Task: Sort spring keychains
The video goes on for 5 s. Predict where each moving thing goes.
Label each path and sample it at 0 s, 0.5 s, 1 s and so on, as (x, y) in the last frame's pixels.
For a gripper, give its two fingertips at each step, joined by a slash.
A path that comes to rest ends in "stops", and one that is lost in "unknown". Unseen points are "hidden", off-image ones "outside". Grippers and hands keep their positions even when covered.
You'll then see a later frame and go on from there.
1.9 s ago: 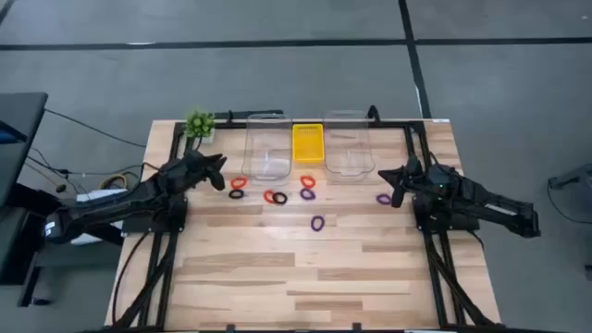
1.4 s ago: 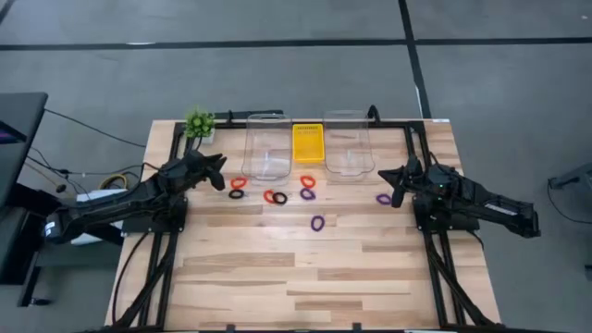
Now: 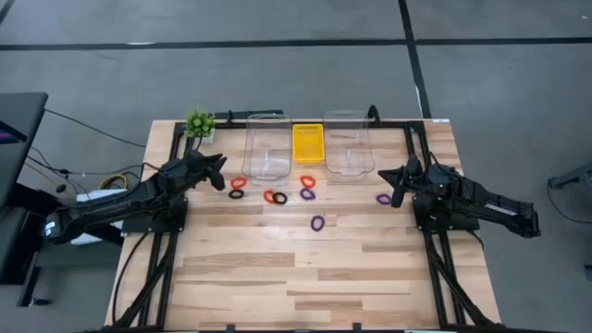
robot's left gripper: (223, 156)/(227, 158) (223, 156)/(227, 158) (223, 156)/(227, 158) (223, 154)/(227, 156) (229, 156)/(232, 158) (241, 157)/(242, 160) (250, 166)/(250, 170) stops
robot's right gripper: (378, 173)/(378, 173) (378, 173)/(378, 173) (378, 173)/(378, 173) (378, 173)/(378, 173) (382, 156)/(382, 156) (379, 166)/(379, 166) (370, 190)/(370, 190) (375, 195)/(375, 195) (380, 200)/(380, 200) (381, 204)/(382, 204) (379, 205)/(383, 201)

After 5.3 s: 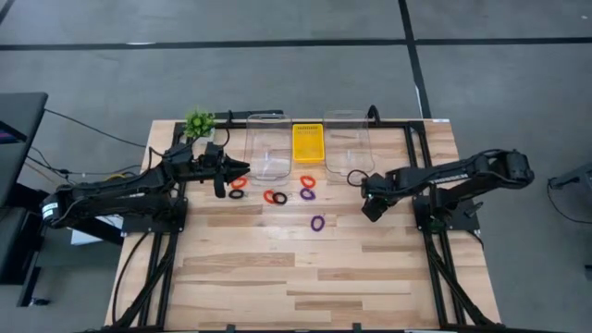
purple spring keychain: hidden hidden hidden hidden (352, 198) (351, 172) (351, 145) hidden hidden hidden (342, 154)
robot's right gripper: (377, 205)/(382, 201) (378, 209)/(381, 205) (367, 224)/(368, 223) (353, 222)/(353, 222) (348, 193)/(348, 192) (346, 150)/(346, 150) (347, 141)/(347, 141) (341, 143)/(341, 143) (340, 149)/(341, 148) (342, 152)/(345, 149) (336, 148)/(339, 144)

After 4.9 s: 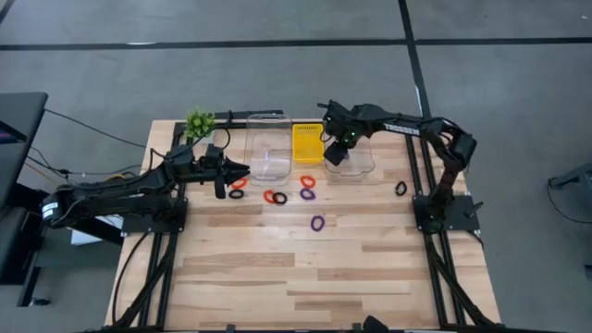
robot's left gripper: (250, 169)/(250, 172) (252, 182)/(251, 186) (253, 191)/(253, 194) (256, 210)/(257, 212) (258, 223)/(258, 227) (253, 219)/(252, 222) stops
robot's right gripper: (337, 151)/(340, 147) (336, 146)/(338, 141) (331, 180)/(331, 173) (325, 216)/(324, 210) (325, 223)/(324, 217) (321, 216)/(320, 210) (321, 214)/(320, 209) (321, 216)/(320, 210) (323, 216)/(322, 211) (324, 214)/(323, 214) (324, 219)/(324, 219)

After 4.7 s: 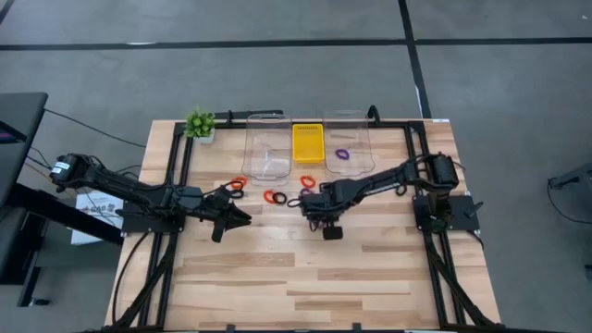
purple spring keychain: (316, 222) hidden hidden hidden hidden hidden hidden hidden hidden hidden (343, 157)
robot's right gripper: (326, 217)/(326, 216) (322, 215)/(322, 215) (326, 172)/(326, 172) (347, 121)/(347, 121) (362, 124)/(362, 124) (350, 147)/(350, 147) (348, 152)/(349, 151) (349, 154)/(353, 150) (340, 150)/(341, 147) (311, 193)/(312, 189) (309, 206)/(309, 202)

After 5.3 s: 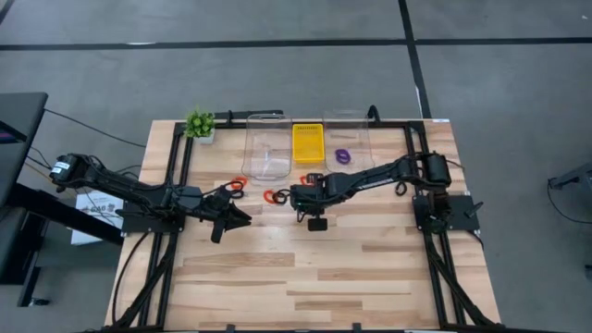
robot's right gripper: (309, 206)/(309, 203) (306, 202)/(306, 199) (306, 205)/(306, 201) (305, 197)/(305, 193) (307, 199)/(306, 196) (308, 202)/(308, 199) (309, 213)/(309, 212) (301, 215)/(301, 215) (308, 174)/(308, 174) (328, 151)/(329, 150) (341, 138)/(341, 138)

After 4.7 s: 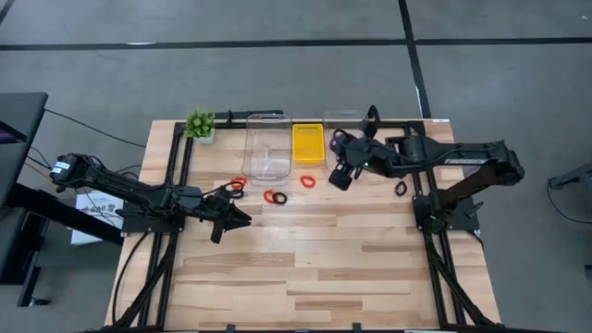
purple spring keychain: (335, 144) hidden hidden hidden hidden hidden hidden (333, 164) stops
robot's right gripper: (333, 148)/(333, 147) (342, 135)/(343, 135) (336, 148)/(337, 148) (334, 155)/(334, 155) (338, 155)/(338, 155) (337, 158)/(339, 154) (337, 160)/(339, 157) (344, 152)/(346, 149) (376, 135)/(380, 132) (409, 135)/(414, 133) (404, 181)/(408, 179)

